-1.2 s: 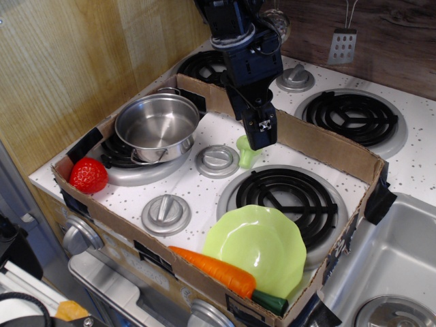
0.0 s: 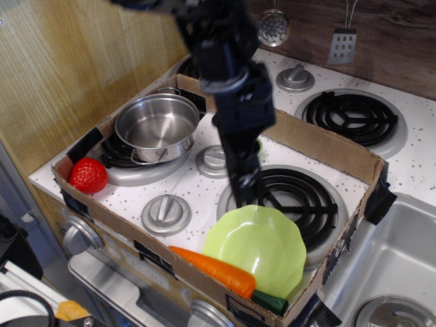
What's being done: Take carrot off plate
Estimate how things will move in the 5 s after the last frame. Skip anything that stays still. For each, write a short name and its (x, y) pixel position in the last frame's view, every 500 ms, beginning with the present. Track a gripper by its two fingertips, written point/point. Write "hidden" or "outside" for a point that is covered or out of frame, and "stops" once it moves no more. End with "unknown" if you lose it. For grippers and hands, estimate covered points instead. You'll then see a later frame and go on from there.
orange toy carrot with green stem: (231, 278) (231, 278) (231, 278) (231, 278) (231, 278) (233, 284) (237, 280) (242, 275) (249, 263) (249, 208) (261, 155)
light green plate: (254, 253) (254, 253) (254, 253) (254, 253) (254, 253) (261, 245) (262, 243) (261, 242) (257, 251) (253, 258) (253, 257)
black robot gripper: (248, 201)/(248, 192) (217, 237)/(228, 230) (217, 259)/(234, 255) (225, 272)/(246, 274) (220, 266)/(240, 271) (206, 279)/(228, 283) (208, 292)/(230, 278) (212, 300)/(234, 275) (220, 290)/(238, 265) (231, 230)/(240, 208) (251, 173)/(254, 154)

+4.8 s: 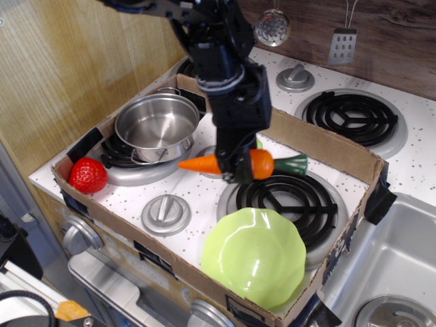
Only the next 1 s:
orange toy carrot with green stem: (246, 164) (277, 146) (286, 153)
black robot gripper: (236, 183)/(240, 163) (268, 165)/(271, 146) (279, 174)/(282, 154)

